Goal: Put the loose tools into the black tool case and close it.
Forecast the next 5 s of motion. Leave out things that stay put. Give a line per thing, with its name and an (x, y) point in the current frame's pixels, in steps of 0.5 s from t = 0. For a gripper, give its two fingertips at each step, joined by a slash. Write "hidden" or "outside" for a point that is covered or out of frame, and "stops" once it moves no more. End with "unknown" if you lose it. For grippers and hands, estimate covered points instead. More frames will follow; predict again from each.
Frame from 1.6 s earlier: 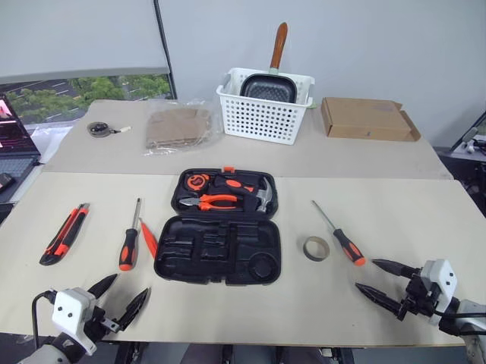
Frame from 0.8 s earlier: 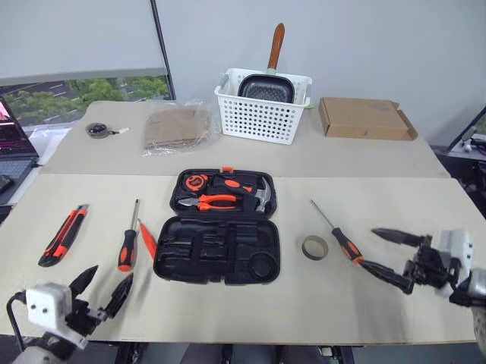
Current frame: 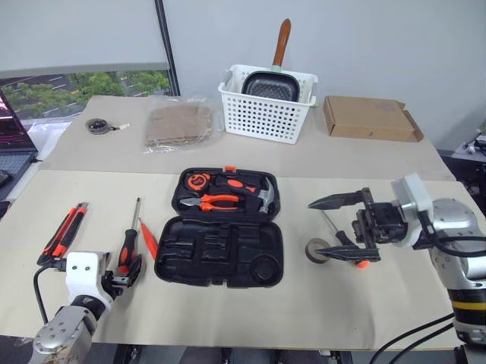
black and orange Phillips screwdriver: (131, 242) (144, 216) (157, 190) (191, 204) (200, 220) (204, 226) (205, 226) (206, 227) (208, 226) (208, 225) (202, 226)
black and orange flat screwdriver: (346, 241) (346, 241) (346, 241) (343, 239) (342, 238) (341, 237) (341, 237) (341, 237) (341, 237) (340, 237) (336, 234)
roll of tape: (319, 251) (319, 251) (319, 251) (316, 249) (315, 248) (314, 248) (314, 248) (314, 248) (314, 248) (314, 246) (310, 245)
left gripper: (109, 254)/(141, 255) (126, 226)/(147, 231) (144, 199)/(153, 208) (171, 206)/(175, 218) (181, 214)/(180, 227) (189, 217)/(187, 229) (200, 219)/(198, 228) (211, 221)/(210, 227) (219, 222)/(217, 227) (219, 217)/(217, 226) (214, 201)/(211, 233)
right gripper: (308, 206)/(314, 251) (311, 199)/(315, 243) (315, 193)/(316, 234) (326, 201)/(323, 241) (335, 209)/(329, 249) (337, 211)/(330, 250) (335, 210)/(329, 248) (334, 208)/(327, 246) (334, 207)/(325, 244) (341, 211)/(327, 242) (355, 223)/(332, 240)

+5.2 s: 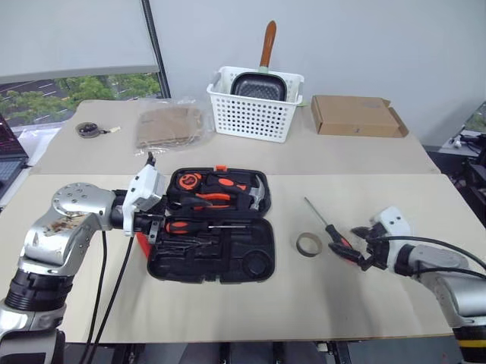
black tool case: (213, 227) (210, 228) (208, 228) stops
black and orange Phillips screwdriver: (200, 227) (196, 227) stops
black and orange flat screwdriver: (335, 234) (314, 211) (275, 209) (232, 229) (224, 234) stops
orange tester pen: (142, 242) (137, 245) (136, 245) (136, 243) (132, 243) (131, 243) (132, 243) stops
roll of tape: (309, 244) (305, 243) (304, 243) (303, 242) (299, 240) (297, 240) (298, 240) stops
left gripper: (213, 203)/(212, 243) (196, 199)/(201, 237) (173, 203)/(185, 240) (154, 212)/(169, 249) (153, 212)/(169, 249) (153, 211)/(168, 247) (151, 215)/(168, 250) (148, 220)/(167, 251) (125, 224)/(151, 244) (91, 228)/(128, 231) (94, 229)/(129, 225)
right gripper: (350, 230)/(328, 244) (325, 208)/(312, 221) (287, 204)/(282, 218) (246, 220)/(245, 235) (233, 214)/(231, 234) (221, 212)/(219, 231) (220, 232)/(219, 236) (222, 222)/(222, 228) (239, 196)/(240, 213) (265, 183)/(266, 218) (263, 186)/(267, 224)

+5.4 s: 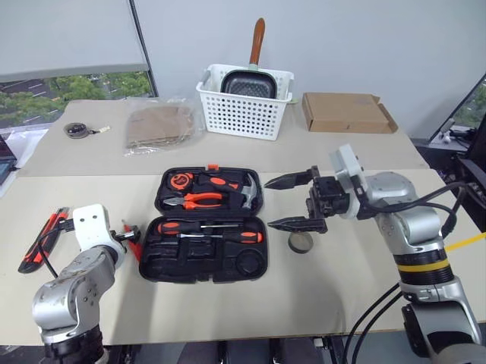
orange tester pen: (134, 243) (124, 246) (119, 251) (120, 253) (118, 250) (114, 231) (163, 236) (182, 239) stops
left gripper: (110, 231)/(137, 231) (115, 235)/(125, 235) (103, 227)/(115, 224) (96, 226)/(116, 219) (103, 252)/(128, 248) (109, 239)/(120, 235) (159, 233)/(161, 242) (178, 233)/(176, 246) (176, 235)/(173, 247) (173, 228)/(169, 249) (175, 214)/(171, 246)
right gripper: (264, 186)/(267, 224) (264, 186)/(267, 225) (265, 187)/(268, 226) (265, 188)/(270, 228) (266, 189)/(271, 228) (267, 189)/(273, 228) (280, 194)/(282, 232) (285, 196)/(286, 234) stops

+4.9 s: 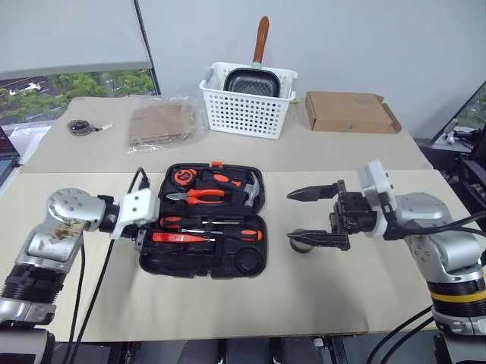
black tool case: (207, 222) (207, 222) (205, 223) (202, 224) stops
black and orange Phillips screwdriver: (195, 222) (195, 222) (193, 223) (191, 224) stops
orange tester pen: (181, 238) (182, 239) (180, 240) (177, 241) stops
orange and black utility knife: hidden (46, 239) (46, 239) (43, 241) (41, 241) (40, 239) (78, 221) (186, 214) (189, 252) (188, 261) (190, 263)
left gripper: (170, 213)/(164, 253) (194, 217)/(197, 222) (186, 226)/(189, 231) (124, 214)/(141, 220) (45, 223)/(78, 225) (33, 241)/(53, 240) (72, 220)/(90, 221) (181, 209)/(185, 226) (185, 244)/(180, 261) (186, 248)/(182, 269) (194, 240)/(190, 267)
right gripper: (286, 197)/(286, 235) (283, 198)/(283, 237) (282, 198)/(283, 237) (271, 194)/(274, 233) (256, 187)/(261, 227) (257, 186)/(261, 225) (262, 186)/(266, 226) (277, 194)/(279, 232) (281, 196)/(282, 235) stops

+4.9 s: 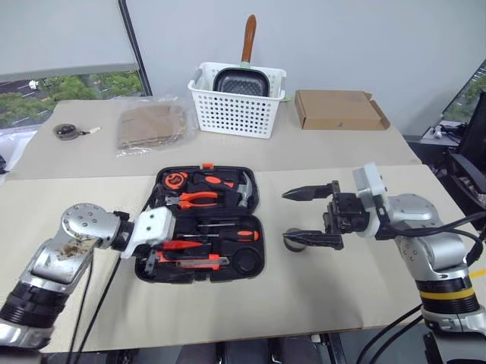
black and orange Phillips screwdriver: (190, 227) (189, 227) (192, 227) (192, 225) (189, 227) (187, 228) (187, 228) (187, 228) (187, 228) (186, 229) (180, 232)
orange tester pen: (176, 244) (175, 243) (178, 243) (178, 242) (175, 246) (173, 246) (173, 246) (173, 246) (173, 246) (172, 247) (168, 251)
orange and black utility knife: (190, 262) (189, 265) (191, 265) (191, 262) (188, 266) (186, 266) (186, 266) (186, 266) (186, 266) (185, 267) (181, 272)
roll of tape: (295, 240) (295, 239) (295, 239) (296, 239) (295, 240) (294, 238) (261, 230) (242, 258) (243, 261) (242, 263) (239, 264)
left gripper: (190, 237)/(185, 268) (210, 255)/(209, 260) (212, 256)/(210, 261) (213, 241)/(212, 247) (204, 199)/(208, 242) (203, 217)/(205, 259) (193, 226)/(194, 272) (178, 227)/(185, 270) (161, 212)/(172, 248) (139, 192)/(158, 209) (136, 199)/(152, 202)
right gripper: (282, 196)/(283, 234) (282, 197)/(283, 236) (283, 198)/(283, 237) (294, 214)/(291, 249) (291, 231)/(287, 260) (292, 241)/(289, 247) (260, 236)/(259, 243) (245, 262)/(242, 269) (242, 217)/(236, 240) (258, 186)/(243, 202) (244, 190)/(239, 195)

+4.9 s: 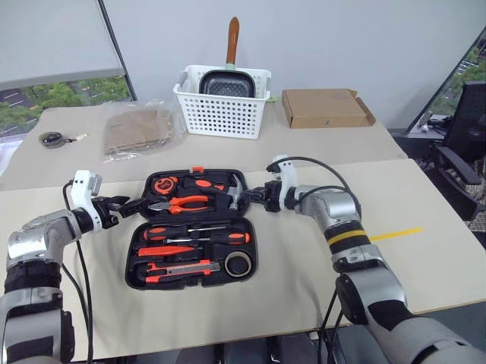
black tool case: (193, 231) (196, 231) (208, 207) (221, 183) (222, 186) (226, 201) (227, 204) (221, 194) stops
black and orange Phillips screwdriver: (180, 231) (182, 234) (196, 215) (209, 197) (212, 193) hidden hidden hidden hidden hidden hidden
black and orange flat screwdriver: (214, 239) (216, 238) (229, 220) (241, 202) (241, 200) hidden hidden hidden hidden hidden hidden
orange tester pen: (167, 250) (172, 253) (187, 234) (202, 215) (203, 209) hidden hidden hidden hidden hidden hidden
orange and black utility knife: (179, 271) (186, 272) (201, 252) (216, 232) (215, 225) hidden hidden hidden hidden hidden hidden
roll of tape: (238, 265) (244, 260) (256, 241) (268, 222) (266, 219) hidden hidden hidden hidden hidden hidden
left gripper: (131, 198)/(150, 201) (156, 201)/(159, 204) (162, 183)/(164, 186) (167, 164)/(169, 169) (165, 169)/(168, 173) (156, 204)/(169, 222) (160, 173)/(182, 198) (212, 172)/(220, 183) (236, 179)/(239, 184) stops
right gripper: (245, 191)/(239, 196) (241, 188)/(240, 192) (256, 169)/(254, 173) (270, 151)/(268, 155) (278, 160)/(276, 164) (293, 195)/(289, 212) (281, 216)/(274, 237) (275, 182)/(263, 198) (265, 180)/(249, 194) (250, 204)/(246, 210) (253, 207)/(244, 218)

